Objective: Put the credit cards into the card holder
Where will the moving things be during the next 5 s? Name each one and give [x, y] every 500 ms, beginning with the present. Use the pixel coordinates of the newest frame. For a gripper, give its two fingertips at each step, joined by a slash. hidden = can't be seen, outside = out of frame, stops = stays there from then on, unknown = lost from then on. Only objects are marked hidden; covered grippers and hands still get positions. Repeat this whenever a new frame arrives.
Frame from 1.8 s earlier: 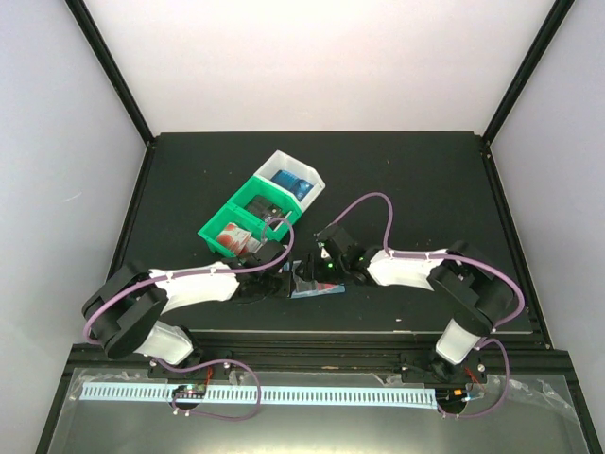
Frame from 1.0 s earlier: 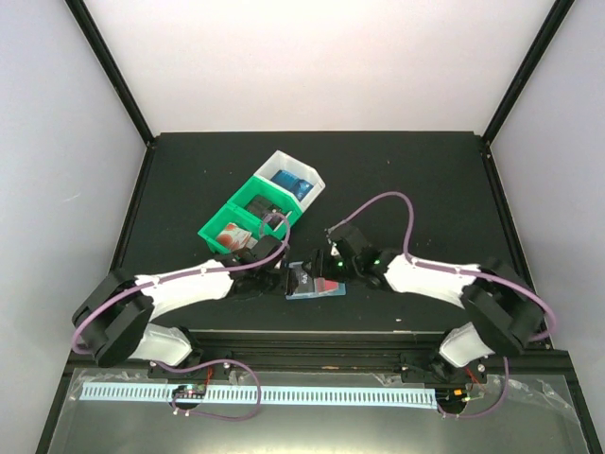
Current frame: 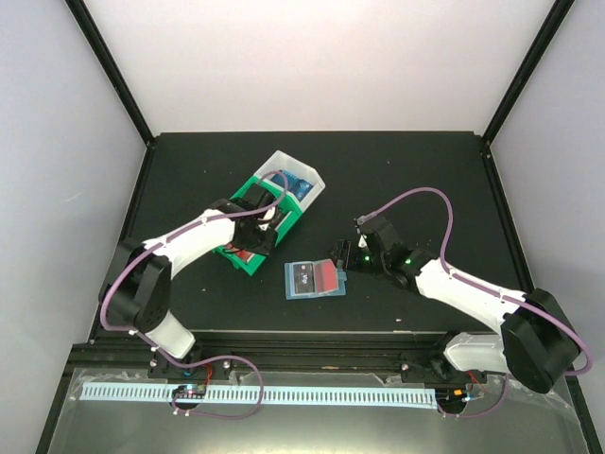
red and white credit card: [233, 237] [233, 237] [233, 237] [233, 237] hidden hidden hidden hidden [281, 257] [298, 270] [311, 280]
robot's left gripper: [254, 244]/[272, 249] [256, 251]/[267, 254] [252, 256]/[265, 260] [253, 254]/[264, 258] [253, 255]/[262, 257] [253, 255]/[258, 256] [253, 254]/[256, 254] [246, 236]/[247, 236] [274, 260]/[275, 260] [300, 275]/[301, 274] [310, 284]/[311, 284]
robot's right gripper: [329, 252]/[349, 256] [331, 259]/[351, 262] [330, 260]/[350, 263] [329, 262]/[349, 265] [328, 262]/[348, 266] [327, 263]/[347, 266] [327, 262]/[347, 265] [326, 256]/[347, 258] [331, 273]/[351, 272] [336, 285]/[351, 284] [338, 285]/[350, 284]

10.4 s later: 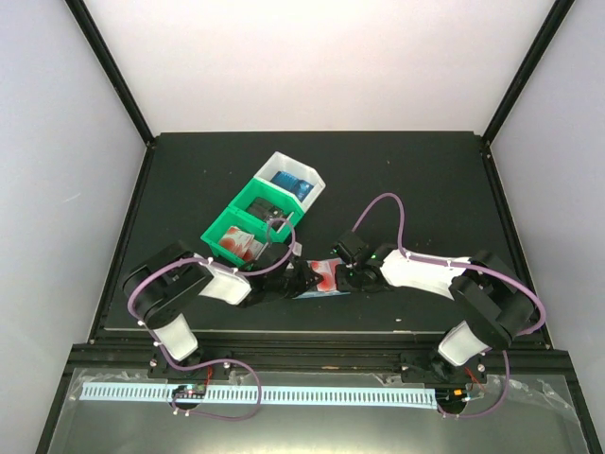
robot's left gripper: [321, 280]/[322, 279] [307, 285]/[322, 280] [306, 283]/[322, 279] [318, 281]/[332, 278] [295, 259]/[322, 258] [262, 275]/[289, 273] [265, 292]/[278, 288] [264, 291]/[275, 286] [264, 293]/[273, 289] stops
robot's right gripper: [339, 283]/[350, 283] [337, 282]/[348, 282] [332, 282]/[343, 282] [332, 282]/[342, 282] [334, 266]/[350, 266] [300, 270]/[321, 266] [287, 288]/[312, 279] [294, 283]/[316, 274] stops

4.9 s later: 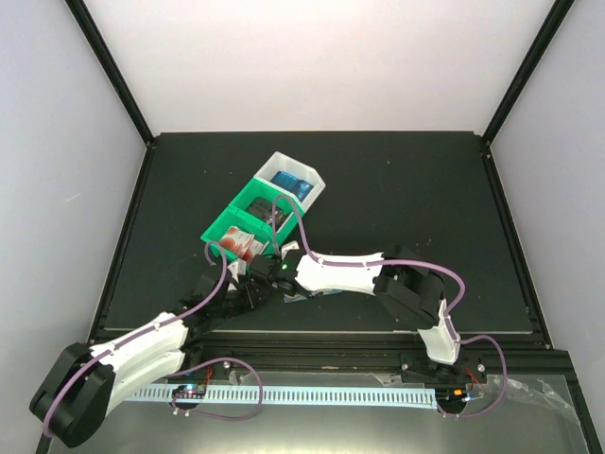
robot's left gripper: [263, 295]/[271, 291] [261, 294]/[269, 291] [260, 294]/[269, 290] [260, 294]/[268, 290] [259, 295]/[268, 291] [257, 288]/[272, 284] [266, 231]/[288, 233] [280, 212]/[303, 217] [296, 167]/[314, 172] [288, 175]/[301, 177] [293, 182]/[304, 184]
robot's right gripper: [297, 283]/[317, 275] [290, 287]/[310, 278] [299, 281]/[317, 272] [311, 275]/[328, 267] [319, 271]/[336, 263] [342, 268]/[362, 261] [335, 245]/[357, 245] [338, 246]/[358, 249] [336, 242]/[354, 246] [319, 218]/[335, 224] [317, 197]/[330, 207]

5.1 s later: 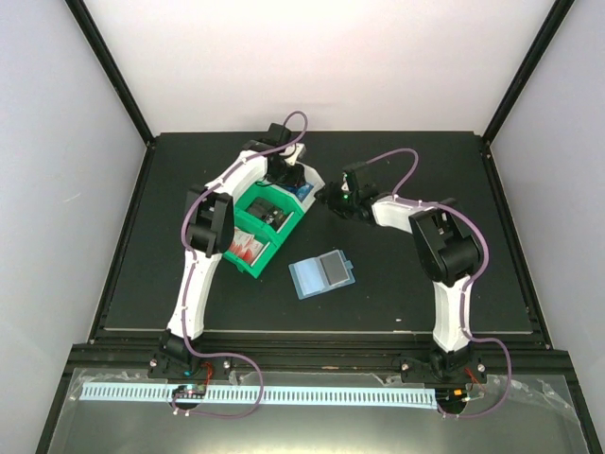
robot's left gripper: [293, 182]/[304, 184] [292, 186]/[300, 188] [292, 187]/[293, 188] [298, 186]/[298, 187] [299, 189]/[303, 189] [300, 190]/[304, 191] [304, 191]/[305, 192] [288, 163]/[288, 164] [278, 173]/[278, 173] [279, 182]/[279, 181] [278, 182]/[279, 179]
robot's right gripper: [316, 194]/[329, 204] [311, 182]/[323, 191] [310, 188]/[322, 197] [310, 190]/[322, 198] [311, 191]/[323, 199] [311, 192]/[323, 200] [312, 193]/[324, 201] [305, 180]/[321, 190] [293, 175]/[304, 187] [292, 187]/[298, 197] [286, 183]/[288, 188]

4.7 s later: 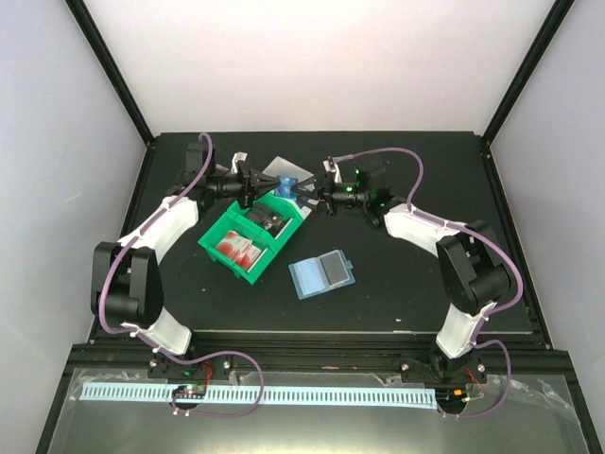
blue credit card: [286, 186] [285, 179] [283, 176] [282, 172] [280, 172] [280, 169] [279, 161] [279, 157] [279, 157] [294, 161] [315, 166]
blue credit card: hidden [284, 183] [282, 180] [281, 177] [280, 177] [279, 174] [278, 168] [277, 165] [277, 165] [279, 179] [282, 198]
robot's left gripper: [279, 183]/[279, 182] [278, 179]/[280, 173] [279, 179]/[281, 172] [278, 177]/[278, 176] [275, 176]/[275, 175] [273, 172]/[273, 171] [273, 167]/[273, 166] [272, 164]/[272, 163] [270, 164]/[271, 162] [271, 167]/[271, 166] [265, 172]/[265, 171]
robot's right gripper: [292, 188]/[296, 198] [285, 181]/[286, 182] [285, 178]/[287, 181] [286, 173]/[289, 177] [293, 175]/[296, 181] [296, 178]/[298, 183] [289, 174]/[290, 179] [287, 169]/[287, 169] [288, 167]/[288, 167] [290, 169]/[290, 169] [309, 154]/[309, 155]

